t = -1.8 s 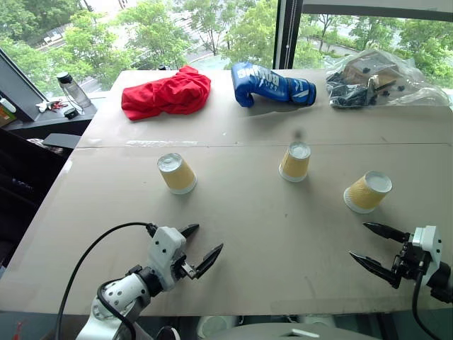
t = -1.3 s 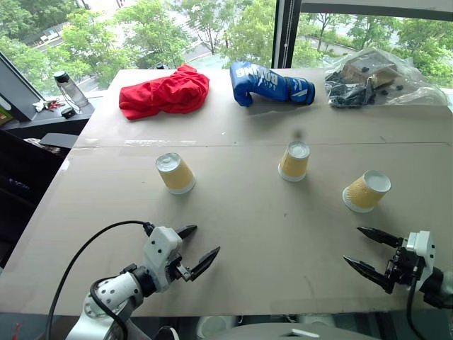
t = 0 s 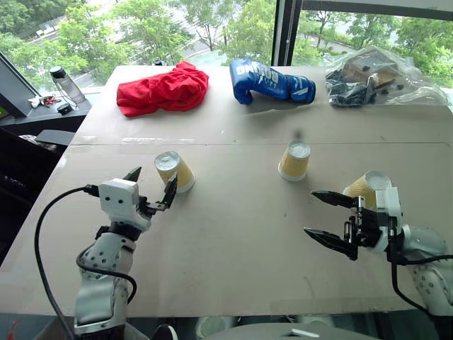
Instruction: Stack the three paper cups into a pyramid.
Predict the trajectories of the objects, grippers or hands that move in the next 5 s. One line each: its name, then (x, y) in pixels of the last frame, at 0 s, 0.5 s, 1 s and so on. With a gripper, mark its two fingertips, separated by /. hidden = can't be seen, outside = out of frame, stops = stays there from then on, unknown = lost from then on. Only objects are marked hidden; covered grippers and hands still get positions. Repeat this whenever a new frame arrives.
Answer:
yellow paper cup: (176, 173) (176, 173) (176, 172) (200, 176) (247, 184) (258, 193) (260, 196) (256, 195) stops
yellow paper cup: (294, 161) (294, 161) (294, 161) (294, 161) (294, 161) (294, 161) (291, 161) (287, 159) (288, 159) (294, 174) (294, 199)
yellow paper cup: (367, 192) (367, 192) (367, 192) (367, 192) (367, 192) (367, 192) (365, 190) (360, 188) (357, 186) stops
left gripper: (141, 166)/(177, 172) (152, 159)/(187, 165) (158, 158)/(189, 162) (186, 162)/(212, 168) (241, 166)/(262, 182) (259, 168)/(276, 192) (249, 159)/(263, 189) (223, 145)/(237, 179) (217, 145)/(233, 178) (218, 158)/(232, 191) (220, 176)/(232, 211)
right gripper: (311, 193)/(304, 228) (310, 183)/(299, 217) (309, 178)/(297, 212) (311, 181)/(299, 214) (318, 190)/(304, 221) (325, 188)/(308, 220) (321, 169)/(300, 194) (308, 143)/(284, 159) (298, 139)/(277, 152) (302, 154)/(286, 167) (302, 178)/(286, 193)

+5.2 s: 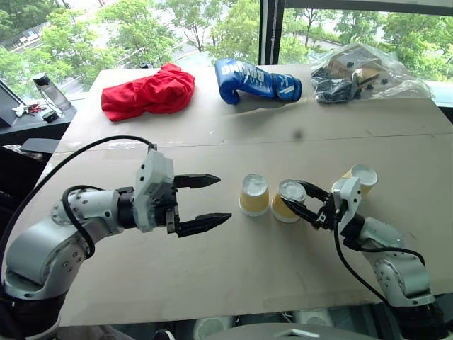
yellow paper cup: (357, 186) (357, 186) (357, 186) (357, 186) (357, 186) (348, 173) (305, 157) (286, 168) (275, 170) (274, 171) (276, 174)
left gripper: (221, 179)/(232, 215) (221, 179)/(232, 215) (238, 169)/(246, 209) (255, 164)/(260, 204) (256, 161)/(261, 202) (254, 163)/(259, 203) (231, 173)/(240, 210) (225, 173)/(237, 210) stops
right gripper: (295, 181)/(280, 197) (294, 171)/(275, 196) (344, 149)/(316, 174) (382, 169)/(348, 182) (372, 167)/(352, 175) (363, 154)/(345, 163) (314, 130)/(301, 148) (285, 135)/(276, 155) (278, 139)/(270, 160) (276, 141)/(268, 164) (276, 143)/(269, 166)

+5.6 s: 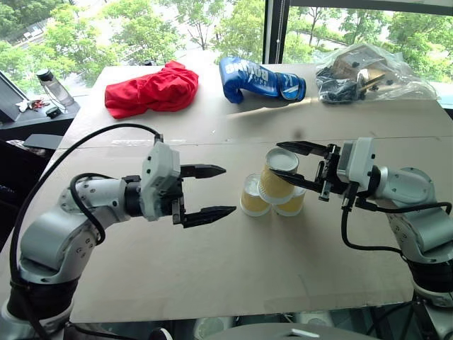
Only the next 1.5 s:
left gripper: (226, 171)/(236, 208) (227, 171)/(236, 208) (226, 171)/(236, 208) (219, 180)/(229, 216)
right gripper: (276, 144)/(269, 169) (279, 151)/(273, 176) (282, 142)/(270, 188) (327, 146)/(313, 186)

